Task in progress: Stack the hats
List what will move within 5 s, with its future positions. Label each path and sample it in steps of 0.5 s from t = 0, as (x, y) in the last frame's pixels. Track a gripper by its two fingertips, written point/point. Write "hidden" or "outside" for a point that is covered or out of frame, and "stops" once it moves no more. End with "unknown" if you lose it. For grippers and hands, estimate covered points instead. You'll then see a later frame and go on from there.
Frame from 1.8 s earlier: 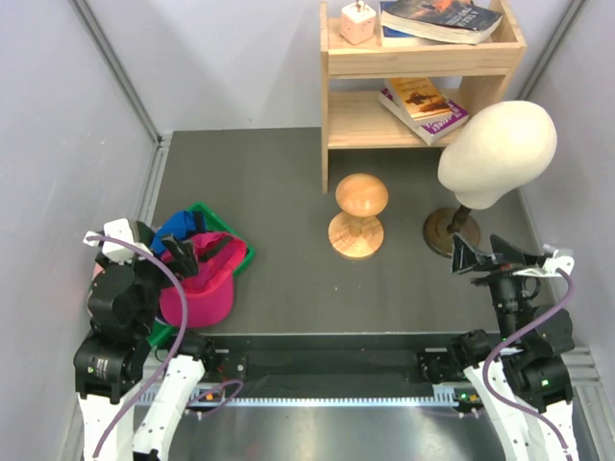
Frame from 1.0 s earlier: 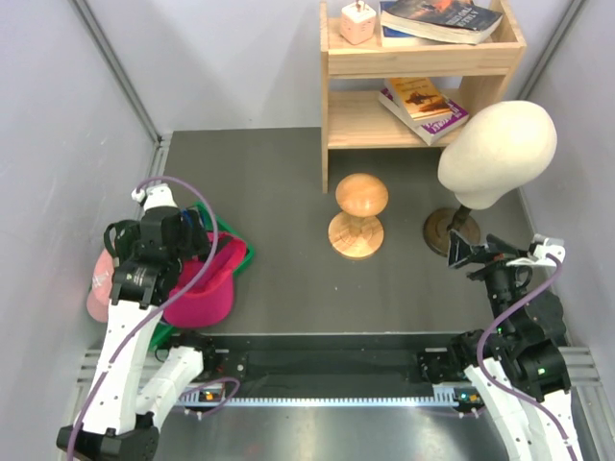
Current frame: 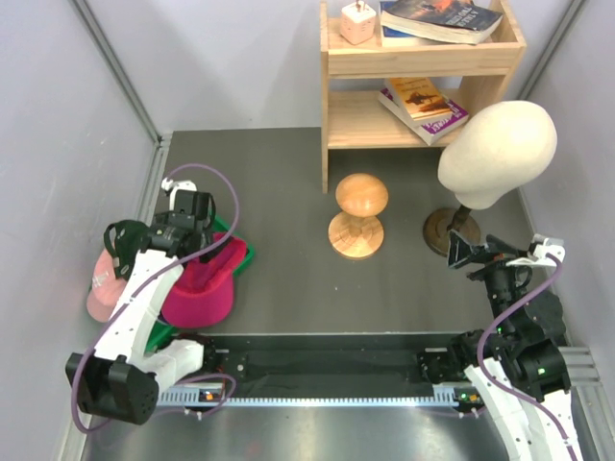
magenta cap: (201, 279) (201, 279) (203, 278) (223, 251) (256, 232) (274, 246) (277, 250) (304, 234) (348, 210) (387, 197) (403, 192)
robot's left gripper: (174, 248)/(199, 243) (176, 248)/(194, 245) (188, 250)/(188, 250) (202, 216)/(202, 216) (238, 202)/(238, 202) (256, 218)/(256, 218) (255, 223)/(255, 223) (258, 209)/(258, 209) (308, 165)/(308, 165) (368, 142)/(368, 142) (386, 143)/(386, 143)
robot's right gripper: (452, 230)/(487, 234) (451, 230)/(487, 235) (451, 230)/(486, 235) (410, 227)/(437, 213) (352, 238)/(370, 213) (315, 241)/(328, 215) (316, 251)/(320, 235) (331, 230)/(331, 229) (382, 185)/(382, 185) (426, 159)/(427, 159) (430, 158)/(430, 158)

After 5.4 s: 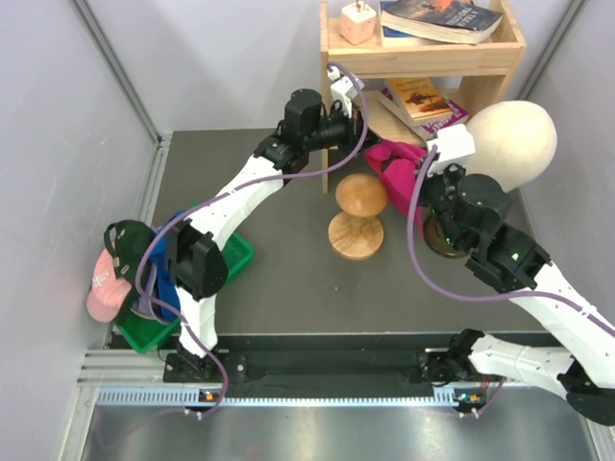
magenta cap: (406, 185) (377, 192) (362, 204) (360, 216) stops
blue cap: (183, 271) (183, 271) (183, 271) (183, 271) (183, 271) (183, 271) (183, 271) (183, 271) (190, 261) (219, 225) (247, 198)
robot's left gripper: (380, 139)/(380, 139) (341, 159)/(341, 159) (285, 163)/(309, 162) (237, 181)/(270, 179) (218, 206)/(253, 204) (159, 224)/(198, 214) (154, 231)/(189, 224) (154, 233)/(180, 228) (175, 227)/(175, 227) (195, 188)/(195, 188) (237, 162)/(237, 162)
robot's right gripper: (418, 162)/(419, 162) (384, 182)/(385, 181) (360, 195)/(361, 195) (346, 212)/(347, 211) (335, 228)/(363, 206) (350, 223)/(384, 205) (354, 226)/(387, 208) (355, 227)/(388, 209) (355, 228)/(388, 210) (340, 233)/(369, 209) (328, 241)/(350, 213)

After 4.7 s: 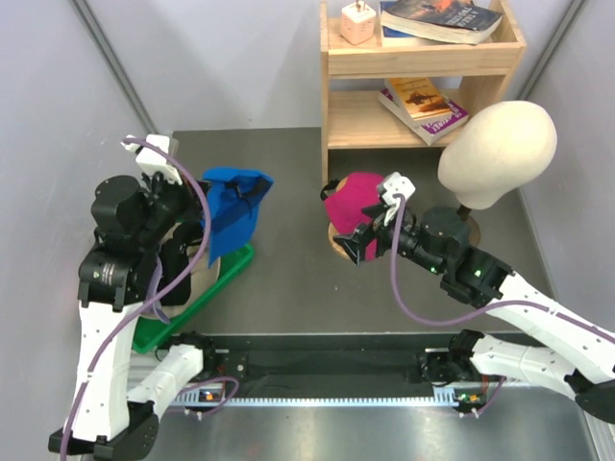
blue cap: (232, 209) (255, 192) (273, 179) (287, 183) (323, 163) (351, 161) (364, 170) (370, 179) (373, 186) stops
robot's left gripper: (210, 182)/(210, 182) (242, 147)/(242, 147) (248, 132)/(248, 132) (268, 133)/(268, 133) (265, 134)/(270, 135) (215, 148)/(244, 143) (206, 174)/(238, 170) (199, 176)/(234, 172) (262, 200)/(289, 200) (304, 197)/(327, 198) (322, 178)/(340, 180)
robot's right gripper: (334, 236)/(361, 210) (327, 247)/(347, 218) (316, 248)/(334, 220) (296, 231)/(313, 208) (342, 196)/(343, 196) (391, 183)/(391, 183) (400, 189)/(401, 189) (400, 199)/(401, 199) (402, 214)/(403, 214) (404, 220)/(404, 220) (404, 221)/(404, 221)

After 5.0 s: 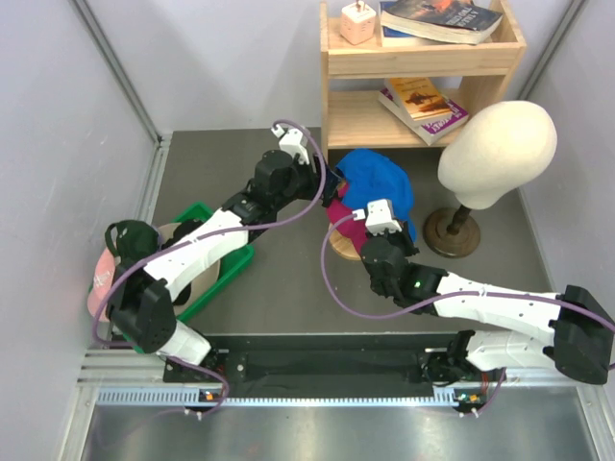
blue cap: (376, 189) (376, 189) (372, 191) (367, 199) (364, 206) stops
dark green cap: (132, 254) (132, 254) (132, 254) (132, 254) (132, 254) (132, 254) (132, 254) (132, 254) (132, 254) (132, 254) (139, 240)
lavender cap: hidden hidden hidden hidden hidden hidden hidden hidden (150, 290) (150, 290) (161, 271)
black cap: (177, 263) (177, 263) (177, 263) (177, 263) (177, 263) (177, 263) (177, 263) (177, 263) (177, 263) (177, 263) (189, 257)
robot's left gripper: (322, 178)/(340, 180) (331, 179)/(340, 180) (324, 180)/(324, 180) (311, 193)/(311, 193) (306, 202)/(306, 202) (305, 210)/(305, 210) (275, 206)/(301, 208) (181, 219)/(220, 210) (129, 234)/(162, 222) (143, 237)/(144, 237) (156, 217)/(156, 217)
robot's right gripper: (404, 221)/(404, 221) (403, 222)/(404, 222) (404, 223)/(404, 223) (394, 232)/(409, 228) (373, 255)/(406, 241) (358, 260)/(394, 239) (370, 239)/(408, 224) (372, 238)/(410, 224) (364, 241)/(399, 225) stops

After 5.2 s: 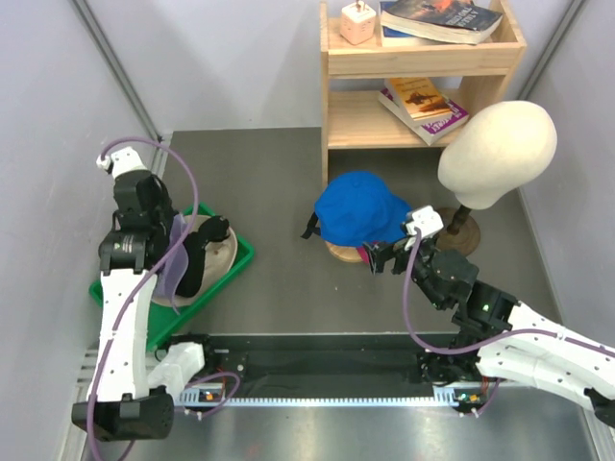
dark green cap: (142, 233) (149, 216) (150, 221) (152, 215) (177, 186) (228, 161) (314, 165) (360, 163) (382, 167) (385, 170) (384, 177)
light pink cap: hidden hidden hidden hidden (177, 227) (201, 236) (204, 240) (201, 237) stops
robot's left gripper: (157, 204)/(157, 204) (155, 183)/(155, 183) (135, 195)/(135, 195) (127, 182)/(127, 182) (160, 146)/(160, 146) (220, 122)/(220, 122) (322, 134)/(322, 134) (374, 136)/(374, 136) (384, 130)/(384, 130) (383, 132)/(383, 132) (351, 146)/(351, 146)
robot's right gripper: (365, 241)/(399, 225) (363, 242)/(398, 226) (362, 244)/(396, 227) (362, 244)/(397, 227) (349, 241)/(380, 223) (322, 241)/(343, 223) (332, 248)/(342, 231) (352, 246)/(358, 230) (355, 246)/(364, 231) (363, 250)/(373, 226) (397, 247)/(403, 225)

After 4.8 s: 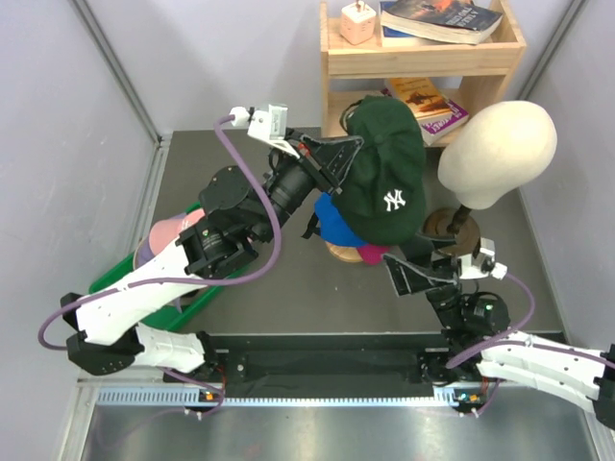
dark green cap: (381, 171) (389, 190) (366, 203) (361, 199) (351, 192) (350, 193) (356, 194) (362, 199) stops
robot's left gripper: (360, 138)/(360, 138) (338, 154)/(338, 154) (309, 179)/(309, 179) (276, 185)/(315, 192) (250, 177)/(294, 181) (245, 176)/(290, 178) (237, 175)/(283, 177) (288, 183)/(328, 193) (288, 177)/(328, 186) (284, 175)/(324, 182) (279, 174)/(319, 180)
robot's right gripper: (384, 251)/(392, 225) (398, 227)/(399, 224) (378, 224)/(379, 223) (371, 216)/(372, 217) (365, 212)/(365, 213) (360, 210)/(361, 210) (376, 199)/(379, 200) (385, 208)/(389, 211) (396, 212)/(399, 215) (399, 209)/(401, 211) (402, 209)/(404, 211)

